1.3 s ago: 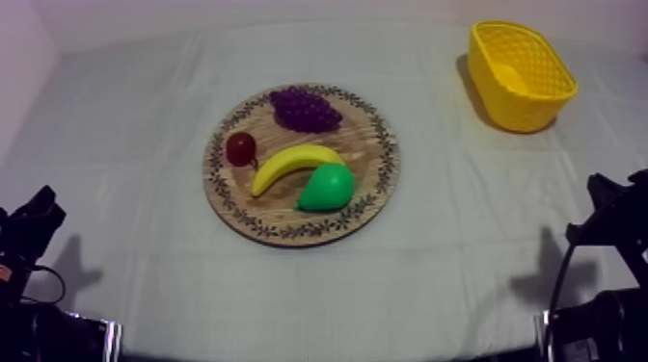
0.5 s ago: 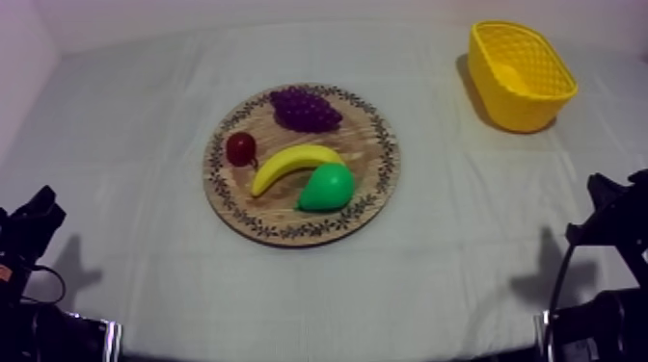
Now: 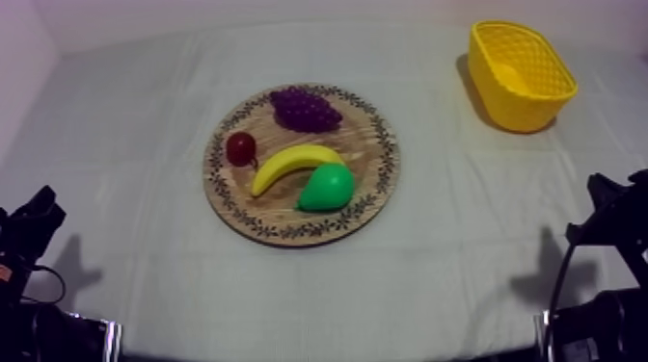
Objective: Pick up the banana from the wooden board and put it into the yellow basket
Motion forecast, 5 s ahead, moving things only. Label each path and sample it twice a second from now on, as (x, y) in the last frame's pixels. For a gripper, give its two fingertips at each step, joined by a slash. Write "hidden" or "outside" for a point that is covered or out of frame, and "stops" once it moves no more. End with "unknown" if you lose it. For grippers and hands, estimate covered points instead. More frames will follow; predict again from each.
robot's right gripper: (593, 180)/(594, 179) (590, 178)/(591, 178) (589, 115)/(590, 115) (545, 60)/(545, 60) (474, 24)/(474, 24) (389, 31)/(390, 30) (350, 48)/(354, 28) (337, 78)/(349, 22) (328, 95)/(338, 36) (304, 130)/(309, 77) (295, 158)/(298, 114)

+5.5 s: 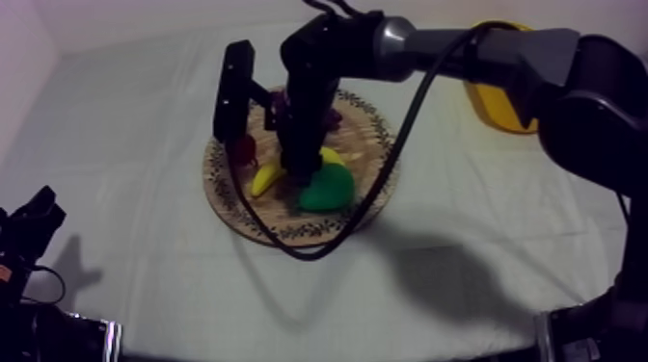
yellow banana: (295, 162) (293, 163) (318, 109) (363, 46) (480, 2) (541, 16) hidden hidden hidden hidden hidden
green pear: (327, 188) (328, 188) (313, 191) (302, 193) stops
red cherry: (241, 149) (241, 149) (255, 141) (261, 140) (248, 150) (247, 143) (246, 143) (245, 151) (246, 146) (246, 146) (245, 155)
robot's right gripper: (296, 173)/(297, 133) (297, 175)/(297, 145) (299, 143)/(300, 126) (350, 56)/(357, 39) outside outside (537, 31)/(551, 28) (525, 40)/(559, 33) (577, 23)/(579, 24) (604, 113)/(605, 113) (593, 169)/(594, 168)

